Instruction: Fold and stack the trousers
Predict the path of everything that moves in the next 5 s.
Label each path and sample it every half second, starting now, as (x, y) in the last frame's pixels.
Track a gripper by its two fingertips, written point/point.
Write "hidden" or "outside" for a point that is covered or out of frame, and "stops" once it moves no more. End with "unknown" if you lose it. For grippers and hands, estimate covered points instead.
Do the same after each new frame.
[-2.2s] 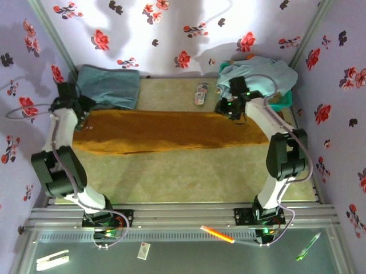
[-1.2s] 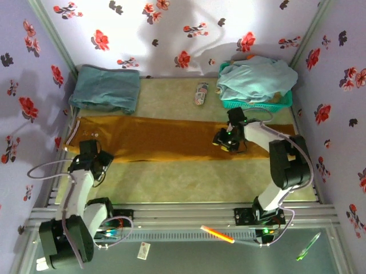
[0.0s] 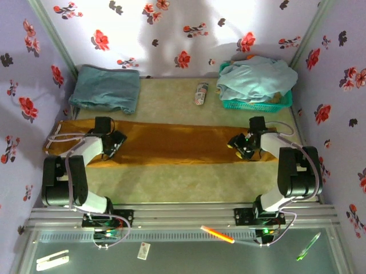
robot's left gripper: (115, 150)/(123, 139) (120, 147)/(129, 137) (122, 145)/(131, 135) (123, 143)/(131, 133) (125, 145)/(132, 135) (126, 144)/(134, 135) (138, 145)/(146, 137) (137, 149)/(146, 141) (151, 141)/(162, 134) (148, 150)/(159, 144) (146, 147)/(158, 140)
robot's right gripper: (230, 146)/(237, 154) (275, 127)/(284, 141) (276, 139)/(280, 143) (269, 130)/(270, 130) (287, 137)/(296, 149) (272, 133)/(277, 140) (257, 137)/(257, 138) (262, 131)/(267, 137) (228, 138)/(234, 142) (249, 130)/(261, 138) (274, 140)/(285, 150)

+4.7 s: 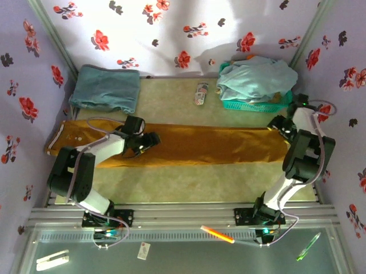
mustard brown trousers: (164, 144) (163, 145) (163, 145) (163, 146) (152, 145) (141, 144) (133, 144) (130, 144) (129, 145) (129, 145) (137, 144)
robot's left gripper: (147, 148)/(158, 142) (146, 145)/(157, 138) (143, 142)/(155, 135) (141, 140)/(152, 133) (130, 139)/(141, 131) (119, 145)/(131, 136) (119, 154)/(131, 145) (118, 154)/(129, 144) (110, 154)/(121, 142) (139, 138)/(145, 135) (149, 150)/(150, 149)
robot's right gripper: (270, 130)/(284, 140) (275, 143)/(285, 152) (278, 147)/(282, 150) (279, 147)/(280, 147) (256, 130)/(256, 130) (192, 125)/(193, 126) (158, 124)/(158, 125) (148, 133)/(149, 133) (143, 130)/(153, 135) (204, 136)/(213, 141) (203, 149)/(210, 153)

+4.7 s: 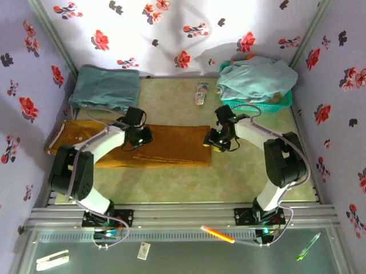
mustard brown trousers: (129, 145) (142, 144) (167, 143) (201, 137) (188, 136) (179, 138) (173, 140) (172, 141) (172, 142) (171, 144) (171, 145)
robot's left gripper: (149, 140)/(150, 139) (149, 149)/(150, 149) (138, 136)/(152, 129) (117, 143)/(129, 135) (125, 153)/(127, 151) (132, 151)/(132, 151) (133, 151)/(133, 151) (115, 158)/(125, 147) (124, 136)/(132, 129) (148, 157)/(150, 155) (138, 157)/(142, 155)
robot's right gripper: (206, 145)/(214, 149) (205, 150)/(207, 152) (241, 140)/(241, 140) (271, 120)/(271, 120) (216, 111)/(217, 111) (156, 122)/(156, 122) (139, 136)/(140, 136) (129, 141)/(138, 145) (182, 118)/(182, 118) (196, 149)/(196, 149) (201, 145)/(201, 146)

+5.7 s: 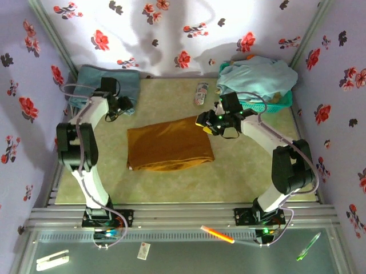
mustard brown trousers: (170, 145) (170, 145) (170, 145) (170, 145) (171, 145) (171, 145) (171, 145) (162, 129) (154, 113) (145, 97) (136, 96)
folded blue trousers: (106, 89) (106, 89) (119, 95) (134, 100) stops
robot's left gripper: (117, 114)/(128, 107) (126, 106)/(126, 106) (147, 109)/(147, 109) (149, 112)/(163, 102) (130, 150)/(146, 139) (126, 153)/(141, 144) (135, 151)/(139, 148) (134, 145)/(135, 145) (130, 130)/(131, 130) (106, 98)/(107, 97) (98, 89)/(99, 89)
robot's right gripper: (197, 123)/(204, 129) (201, 124)/(208, 129) (202, 124)/(208, 129) (203, 125)/(211, 131) (203, 136)/(214, 140) (202, 142)/(212, 146) (203, 144)/(207, 146) (204, 140)/(204, 140) (204, 127)/(204, 127) (183, 96)/(184, 96) (169, 89)/(170, 89)

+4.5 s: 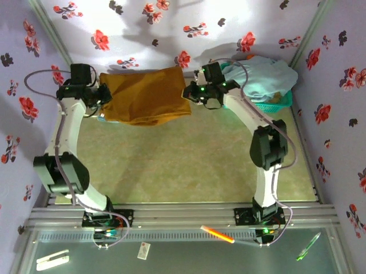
mustard brown trousers: (145, 97) (136, 96) (131, 95) (131, 95) (124, 94) (112, 90) (108, 88) stops
folded blue trousers: (134, 100) (134, 100) (134, 100) (134, 100) (126, 99) (113, 96) (109, 94) stops
robot's left gripper: (107, 98)/(107, 97) (98, 89)/(99, 89) (78, 102)/(92, 91) (147, 92)/(162, 86) (157, 112)/(167, 109) (125, 113)/(134, 109) (131, 106)/(140, 101) (122, 101)/(141, 94) (101, 126)/(124, 125) (94, 138)/(115, 134) (95, 128)/(114, 124)
robot's right gripper: (184, 96)/(184, 96) (170, 89)/(170, 89) (176, 92)/(182, 98) (198, 84)/(206, 90) (216, 102)/(223, 109) (216, 100)/(223, 106) (224, 101)/(232, 107) (231, 100)/(246, 110) (239, 120)/(258, 124) (244, 128)/(265, 130) (244, 132)/(263, 134)

